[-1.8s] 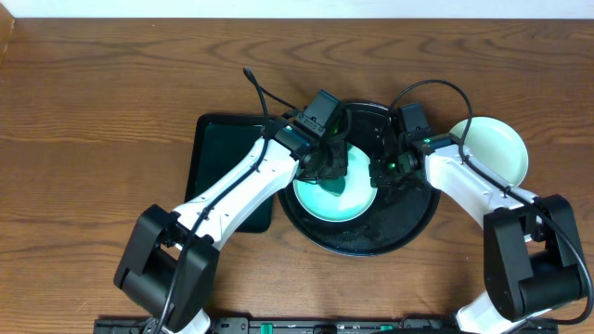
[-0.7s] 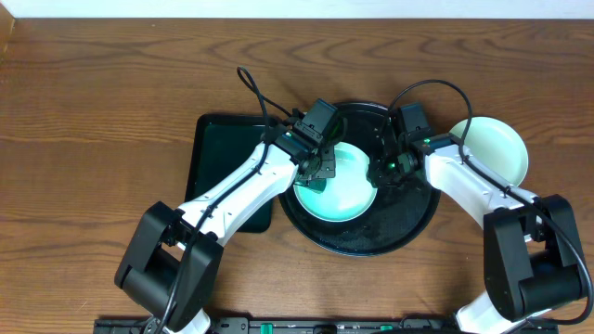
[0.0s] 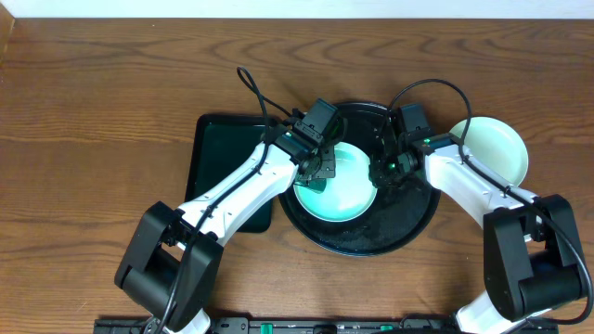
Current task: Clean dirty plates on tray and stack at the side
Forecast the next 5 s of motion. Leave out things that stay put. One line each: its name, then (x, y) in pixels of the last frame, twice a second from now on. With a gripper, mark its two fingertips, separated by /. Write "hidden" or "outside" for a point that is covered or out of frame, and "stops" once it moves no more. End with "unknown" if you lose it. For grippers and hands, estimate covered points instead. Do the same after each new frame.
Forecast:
green sponge: (317, 170) (317, 171) (315, 174) (315, 177) (316, 177) (317, 175) (317, 173) (318, 179) (324, 184) stops
robot's left gripper: (314, 165)/(316, 165) (314, 165)/(316, 165) (311, 172)/(313, 172) (310, 175)/(312, 175) (314, 176)/(316, 176) (337, 177)/(339, 177) (315, 169)/(317, 169) (314, 180)/(316, 180) (322, 184)/(324, 184) (336, 175)/(338, 175) (317, 171)/(320, 171)

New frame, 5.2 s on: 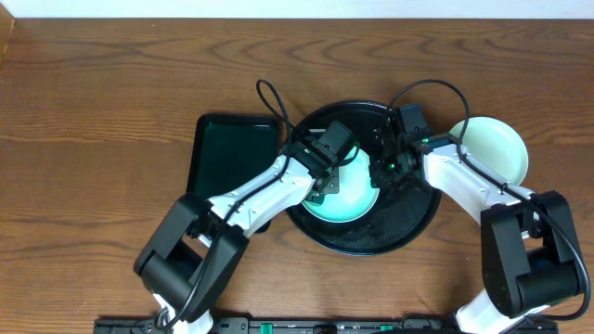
green sponge: (324, 183) (323, 185) (322, 176) (321, 174) (324, 182) (327, 181) (323, 175) (322, 179) (335, 182) (347, 179) (322, 179)
robot's left gripper: (313, 179)/(315, 179) (322, 185)/(324, 185) (329, 164)/(332, 164) (315, 176)/(317, 176) (321, 181)/(323, 181) (329, 170)/(332, 170) (314, 173)/(317, 173) (318, 182)/(320, 181) (339, 182)/(341, 181) (350, 177)/(352, 177) (317, 176)/(320, 176)

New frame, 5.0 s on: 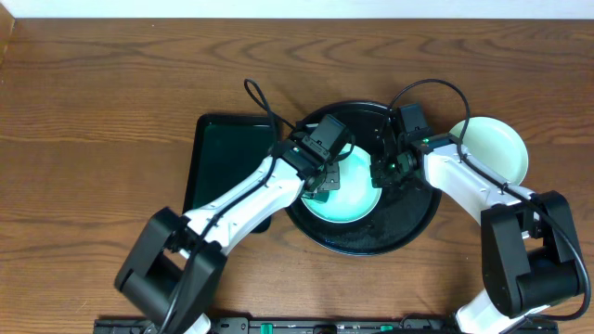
green sponge: (322, 179) (321, 184) (328, 187) (335, 179) (308, 170) (234, 168) (230, 176) (227, 185) stops
robot's left gripper: (317, 176)/(320, 176) (317, 184)/(319, 184) (330, 185)/(332, 185) (346, 188)/(348, 187) (311, 162)/(314, 162) (233, 166)/(235, 165) (224, 174)/(226, 173) (223, 183)/(230, 182) (209, 150)/(234, 146) (169, 135)/(207, 125) (168, 135)/(206, 125)

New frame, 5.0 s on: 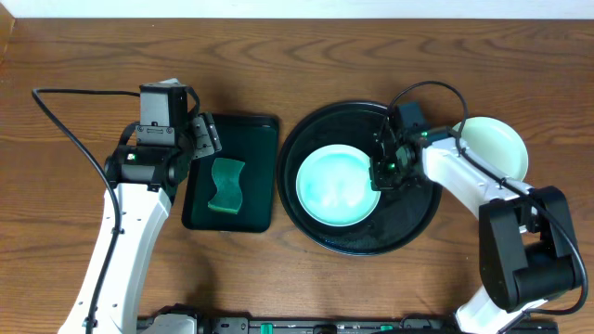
mint green plate: (338, 186) (313, 172) (284, 157) (267, 144) (258, 132) (252, 116) (240, 102) (226, 103) stops
robot's right gripper: (377, 183)/(377, 183) (382, 164)/(382, 164) (333, 145)/(333, 145) (296, 136)/(296, 136) (299, 123)/(299, 123) (295, 104)/(295, 104) (279, 87)/(279, 87) (263, 82)/(263, 82) stops

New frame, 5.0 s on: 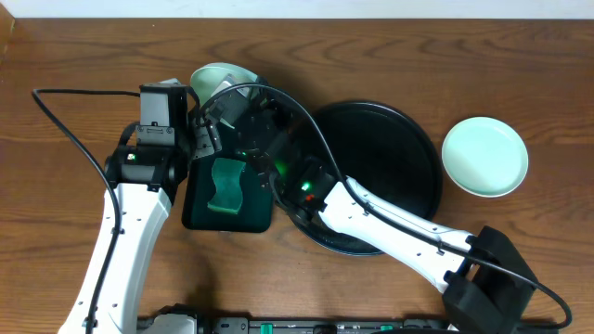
mint green plate: (226, 100) (234, 105) (248, 119) (314, 108) (393, 126) (476, 152) (490, 158) (487, 157) (485, 156) (487, 160) (489, 165)
robot's right gripper: (262, 80)/(262, 80) (275, 90)/(275, 90) (288, 103)/(288, 103) (348, 98)/(348, 98) (500, 126)/(500, 126) (544, 172)/(544, 172) (524, 187)/(524, 187) (512, 188)/(521, 199) (509, 181)/(522, 195) (507, 192)/(513, 198) (511, 193)/(525, 207)

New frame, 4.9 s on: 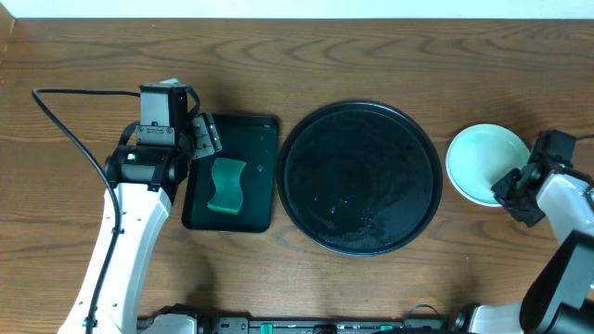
robot's left gripper: (168, 136)/(206, 125) (168, 136)/(206, 125) (168, 136)/(206, 125) (168, 136)/(206, 125) (168, 136)/(206, 125) (152, 136)/(194, 124) (117, 125)/(164, 110) (108, 165)/(146, 145) (105, 181)/(141, 168) (106, 184)/(141, 174) (126, 185)/(156, 173)
robot's right gripper: (509, 199)/(518, 208) (481, 161)/(508, 176) (430, 148)/(472, 152) stops

